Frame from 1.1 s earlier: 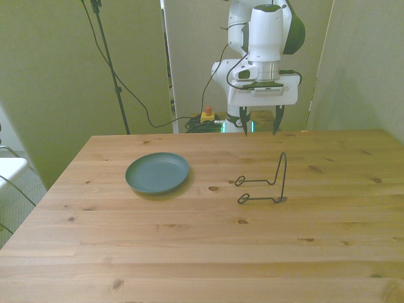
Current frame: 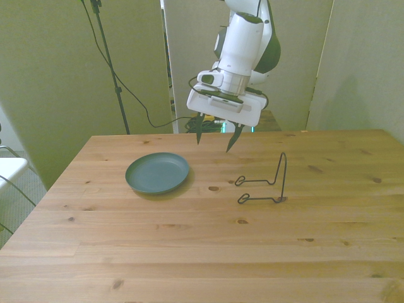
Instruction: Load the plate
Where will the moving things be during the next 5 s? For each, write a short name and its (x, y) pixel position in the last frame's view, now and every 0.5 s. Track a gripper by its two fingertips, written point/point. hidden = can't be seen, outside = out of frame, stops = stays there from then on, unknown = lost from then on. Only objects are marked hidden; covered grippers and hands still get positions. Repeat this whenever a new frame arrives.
teal plate: (157, 173) (157, 173) (157, 173) (157, 173) (157, 173) (163, 170) (181, 168) (208, 159) (241, 147) (259, 131) (257, 126)
robot gripper: (198, 145)/(227, 152) (178, 155)/(204, 165) (172, 165)/(198, 176) (173, 167)/(195, 177) (179, 171)/(194, 177) (190, 173)/(197, 176) (209, 169)/(212, 171) (233, 151)/(236, 152) (263, 125)/(267, 127) (276, 100)/(280, 101) (270, 92)/(274, 92)

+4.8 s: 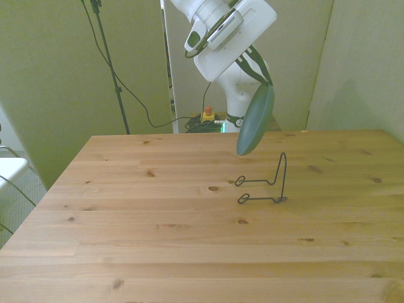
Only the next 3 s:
teal plate: (256, 119) (260, 135) (261, 145) (264, 155) (265, 153) (264, 158) (265, 160)
robot gripper: (268, 85)/(273, 85) (273, 103)/(277, 102) (273, 113)/(277, 112) (276, 124)/(279, 122) (274, 121)/(278, 119) (273, 126)/(278, 125) (273, 128)/(281, 131)

